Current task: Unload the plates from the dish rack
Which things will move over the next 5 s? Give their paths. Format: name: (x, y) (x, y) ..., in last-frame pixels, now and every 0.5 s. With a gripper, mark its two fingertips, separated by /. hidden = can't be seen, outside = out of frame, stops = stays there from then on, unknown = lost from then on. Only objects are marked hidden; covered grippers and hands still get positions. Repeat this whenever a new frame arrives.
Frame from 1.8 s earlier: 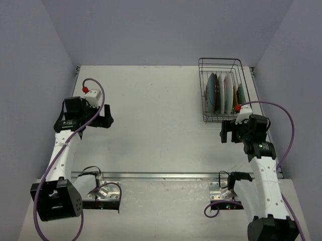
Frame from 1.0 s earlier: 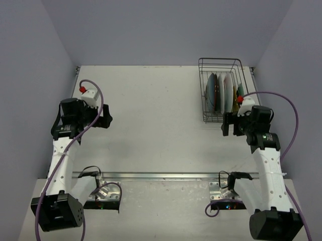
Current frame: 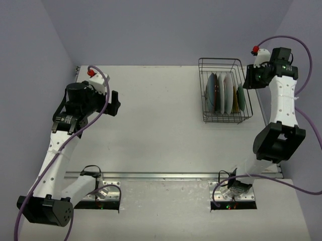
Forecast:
small blue-green patterned plate: (241, 97) (241, 97) (241, 97) (241, 97) (248, 79) (212, 75) (183, 100) (170, 109) (168, 107) (161, 102) (155, 98)
robot's left gripper: (103, 96)/(120, 104) (104, 97)/(121, 104) (105, 98)/(122, 105) (105, 98)/(122, 105) (106, 99)/(123, 105) (113, 86)/(128, 93) (138, 93)/(148, 100) (147, 100)/(155, 105) (150, 103)/(155, 106) (155, 106)/(155, 106) (144, 95)/(144, 95)
robot's right gripper: (243, 87)/(248, 86) (240, 93)/(244, 93) (241, 95)/(245, 95) (240, 97)/(240, 97) (246, 79)/(246, 79) (215, 87)/(215, 87) (188, 112)/(188, 112) (177, 117)/(177, 117) (176, 116)/(176, 116) (175, 120)/(174, 119) (183, 123)/(182, 108)

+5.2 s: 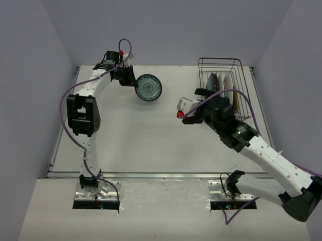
small blue-green patterned plate: (148, 87) (152, 90) (154, 89) (155, 89) (157, 91) stops
small yellow patterned plate: (235, 99) hidden hidden hidden (235, 99) (235, 99) (235, 99) (236, 99) (237, 99) (242, 88) (235, 75)
robot's left gripper: (139, 86)/(139, 86) (143, 88)/(143, 88) (145, 88)/(145, 88) (147, 92)/(148, 92) (144, 90)/(153, 89) (128, 45)/(144, 50) (132, 80)/(146, 88) (132, 81)/(147, 89) (132, 83)/(146, 91) (132, 85)/(147, 92) (136, 88)/(150, 94)
robot's right gripper: (192, 108)/(200, 90) (198, 115)/(212, 102) (199, 106)/(216, 99) (199, 106)/(215, 102) (203, 100)/(220, 99) (225, 97)/(239, 98) (245, 96)/(250, 96) (239, 95)/(245, 95) (236, 96)/(239, 96) (234, 99)/(235, 99) (247, 71)/(247, 70)

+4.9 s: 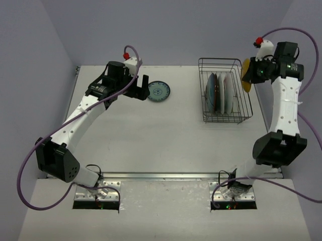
small yellow patterned plate: (246, 75) (205, 76) (177, 119) (170, 112) (168, 115) (160, 83) (158, 87) (157, 89) stops
robot's left gripper: (134, 87)/(149, 93) (137, 82)/(149, 87) (144, 87)/(151, 91) (154, 105)/(158, 107) (157, 110)/(157, 110) (150, 80)/(150, 80) (148, 86)/(148, 86) (144, 86)/(150, 85) (134, 70)/(148, 74) (131, 74)/(146, 80) (131, 75)/(145, 81)
robot's right gripper: (244, 79)/(244, 79) (213, 85)/(213, 85) (184, 124)/(184, 123) (178, 116)/(178, 116) (180, 119)/(175, 111) (199, 100)/(207, 83) (215, 104)/(233, 92) (217, 103)/(235, 97) (241, 97)/(250, 98) (241, 94)/(247, 95) (230, 97)/(236, 96)

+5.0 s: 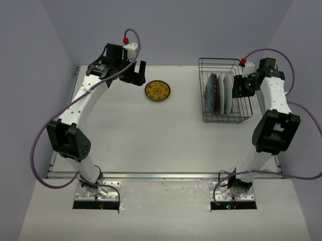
small lime green plate: hidden hidden (235, 86) (221, 72) (175, 109) (167, 103) (165, 100) (162, 91) (158, 83) (158, 87) (157, 89)
robot's left gripper: (131, 75)/(145, 81) (131, 75)/(145, 81) (131, 77)/(147, 83) (135, 76)/(150, 82) (144, 80)/(153, 86) (150, 104)/(154, 107) (155, 105)/(155, 105) (152, 91)/(152, 91) (150, 86)/(150, 86) (147, 89)/(152, 87) (138, 67)/(146, 67)
robot's right gripper: (230, 97)/(236, 97) (230, 102)/(230, 102) (236, 88)/(236, 88) (225, 83)/(225, 83) (187, 116)/(187, 116) (177, 111)/(177, 111) (179, 116)/(176, 112) (196, 111)/(200, 93) (207, 109)/(224, 97) (210, 106)/(228, 102) (225, 91)/(237, 91)

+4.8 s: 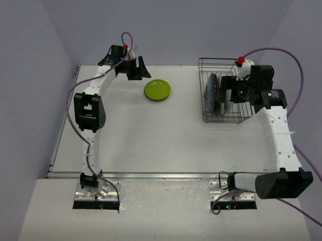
large red plate with teal flower: (228, 93) (228, 93) (228, 93) (230, 92) (235, 77) (207, 74) (174, 93) (159, 105) (157, 104) (153, 103) (132, 91)
robot's left gripper: (143, 78)/(151, 77) (131, 68)/(141, 71) (132, 82)/(142, 84) (132, 82)/(143, 85) (131, 82)/(144, 84) (131, 77)/(143, 80) (132, 79)/(140, 82) (136, 96)/(140, 98) (141, 108)/(142, 108) (141, 109)/(142, 109) (116, 92)/(117, 92)
robot's right gripper: (217, 97)/(235, 96) (228, 93)/(234, 93) (228, 92)/(232, 91) (226, 94)/(227, 94) (239, 69)/(240, 69) (199, 85)/(199, 84) (170, 121)/(170, 121) (161, 119)/(160, 119) (158, 120)/(158, 120) (158, 122)/(156, 120) (166, 113)/(165, 100)

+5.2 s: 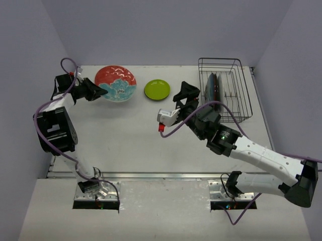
large red plate with teal flower: (221, 93) (221, 93) (221, 93) (221, 93) (221, 93) (221, 93) (221, 93) (225, 88) (234, 76) (184, 84) (160, 121)
robot's left gripper: (108, 92)/(108, 92) (109, 92)/(109, 92) (108, 94)/(109, 93) (96, 103)/(103, 96) (96, 72)/(111, 72) (106, 79)/(120, 80) (108, 81)/(122, 82) (109, 82)/(124, 83) (110, 82)/(127, 82) (115, 80)/(127, 79) (115, 85)/(122, 83)
robot's right gripper: (178, 100)/(183, 83) (204, 99)/(220, 83) (217, 99)/(238, 89) (218, 96)/(239, 92) (224, 92)/(234, 92) (224, 91)/(230, 90) (220, 89)/(225, 89) (220, 91)/(221, 91) (233, 73)/(234, 73) (198, 76)/(199, 75) (169, 127)/(168, 126)

